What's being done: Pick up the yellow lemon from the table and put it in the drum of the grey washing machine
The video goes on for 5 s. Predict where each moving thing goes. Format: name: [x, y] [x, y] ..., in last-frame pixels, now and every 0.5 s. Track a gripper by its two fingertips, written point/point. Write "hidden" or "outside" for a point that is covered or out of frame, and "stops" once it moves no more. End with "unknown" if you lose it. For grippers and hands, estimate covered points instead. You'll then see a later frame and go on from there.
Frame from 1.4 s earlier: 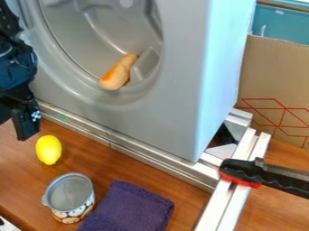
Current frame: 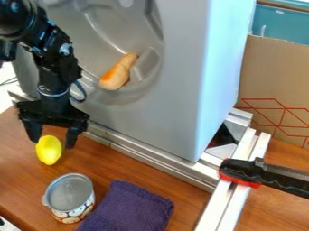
yellow lemon: [49, 150] [49, 150] [37, 149] [19, 140] [31, 121] [63, 86] [76, 60] [87, 63] [94, 64] [91, 61] [97, 61]
black robot gripper: [35, 141]/[69, 148] [30, 148]/[64, 153] [20, 152]/[51, 155] [4, 146]/[34, 148] [18, 123]/[45, 130] [52, 86]/[76, 96] [65, 59]/[88, 70] [76, 63]/[99, 72] [83, 65]/[105, 74] [76, 63]/[100, 74] [48, 62]/[74, 74]

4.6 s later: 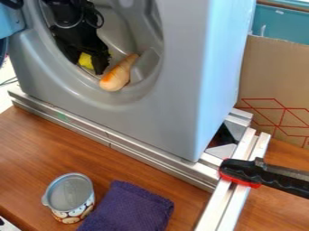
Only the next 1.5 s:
yellow lemon: [90, 60] [99, 61] [101, 67] [101, 67]
black robot gripper: [74, 63]/[99, 74] [41, 62]/[67, 74] [0, 76]/[22, 91] [0, 131]/[4, 144]

